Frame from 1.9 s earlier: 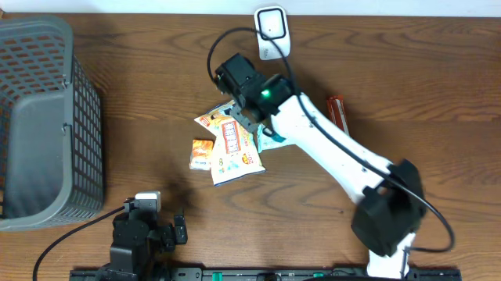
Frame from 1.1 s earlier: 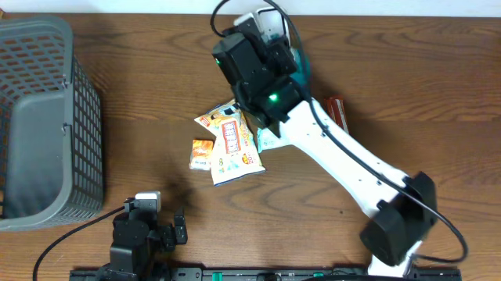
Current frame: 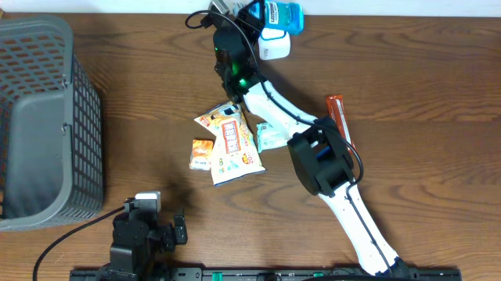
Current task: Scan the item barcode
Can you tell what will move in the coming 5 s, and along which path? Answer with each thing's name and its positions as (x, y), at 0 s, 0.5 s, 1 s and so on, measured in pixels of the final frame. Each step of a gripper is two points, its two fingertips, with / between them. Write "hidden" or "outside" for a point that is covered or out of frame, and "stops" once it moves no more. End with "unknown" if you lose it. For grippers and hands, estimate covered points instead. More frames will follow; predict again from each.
blue mouthwash bottle: (275, 16) (276, 7) (275, 15) (282, 14) (293, 2) (379, 13) hidden hidden hidden (499, 172) (499, 172)
robot's right gripper: (257, 6)/outside outside (258, 13)/(261, 7) (258, 12)/(261, 6) outside (395, 10)/(407, 3) (486, 81)/(498, 78) outside outside (459, 93)/(459, 93) (356, 55)/(374, 47)

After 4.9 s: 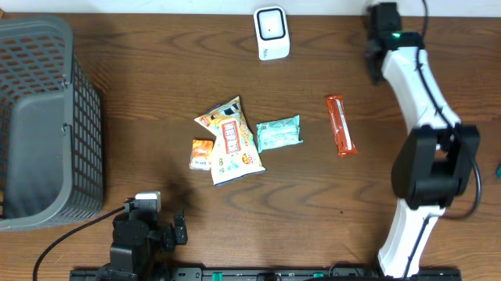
light teal wipes packet: (279, 133) (279, 133) (279, 133) (279, 133) (279, 133) (281, 133) (287, 136) (296, 139) (294, 148) (286, 162) (288, 164)
robot's right gripper: (390, 60)/(391, 60) (302, 72)/(302, 72) (272, 111)/(306, 91) (270, 127)/(305, 126) (270, 134)/(300, 129) (290, 132)/(290, 132) (297, 129)/(297, 129) (307, 134)/(307, 134) (299, 145)/(299, 145) (292, 162)/(308, 149) (303, 126)/(303, 126)

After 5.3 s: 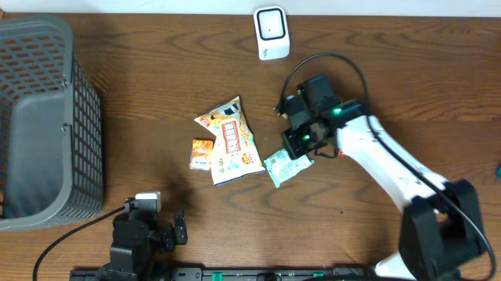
light teal wipes packet: (288, 165) (287, 165) (295, 165) (297, 164) (295, 163) (292, 162) (295, 161) (301, 160) (305, 160) stops
robot's right gripper: (283, 147)/(283, 147) (278, 160)/(278, 160) (294, 147)/(294, 147) (283, 152)/(283, 152) (274, 154)/(274, 154) (272, 140)/(272, 140) (278, 156)/(278, 156) (297, 144)/(297, 144) (296, 152)/(297, 152) (282, 144)/(311, 137) (300, 149)/(335, 166)

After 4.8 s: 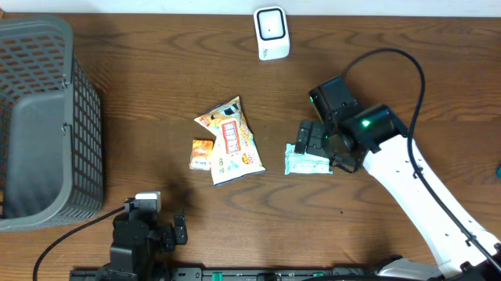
light teal wipes packet: (308, 159) (308, 159) (308, 159) (307, 157) (278, 148) (279, 162) (285, 129) (279, 74) (269, 25) (272, 13) (281, 25)
robot's right gripper: (302, 143)/(342, 154) (304, 160)/(333, 184) (319, 161)/(330, 176) (318, 155)/(318, 155) (289, 142)/(289, 142) (291, 154)/(291, 154) (297, 117)/(297, 117) (286, 69)/(286, 69) (272, 18)/(272, 18) (272, 18)/(272, 18) (250, 48)/(250, 48)

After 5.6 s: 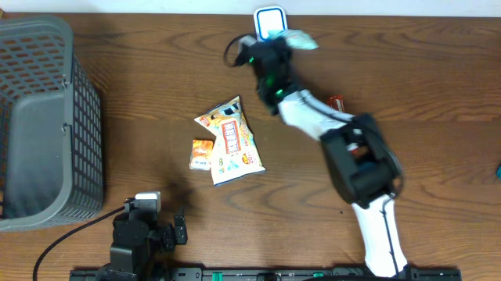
light teal wipes packet: (293, 40) (369, 30) hidden hidden (490, 126) stops
red snack bar: (341, 126) (341, 126) (341, 126) (341, 126) (341, 126) (341, 126) (341, 126) (333, 130) (326, 134) stops
robot's right gripper: (287, 37)/(287, 37) (444, 46)/(444, 45) outside (468, 68)/outside (353, 32)/(398, 24) (351, 86)/(354, 86) (358, 104)/(358, 104) (318, 111)/(319, 111) (303, 107)/(304, 107) (342, 120)/(379, 141) (340, 125)/(351, 161)

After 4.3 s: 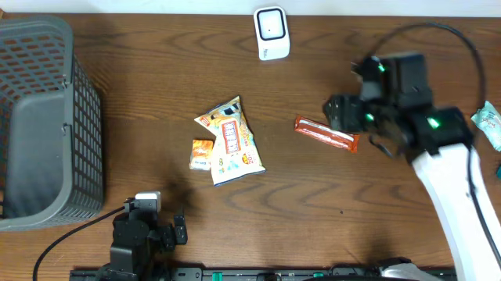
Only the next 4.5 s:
red snack bar: (326, 134) (326, 134) (326, 134) (326, 134) (322, 132) (317, 123) (309, 128) (310, 147) (316, 151) (330, 139)
robot's right gripper: (327, 110)/(366, 112) (346, 131)/(362, 159) (335, 124)/(340, 150) (339, 130)/(340, 146) (335, 128)/(335, 128) (328, 103)/(328, 103) (305, 116)/(305, 116) (311, 137)/(311, 137) (315, 141)/(315, 141) (337, 109)/(337, 109)

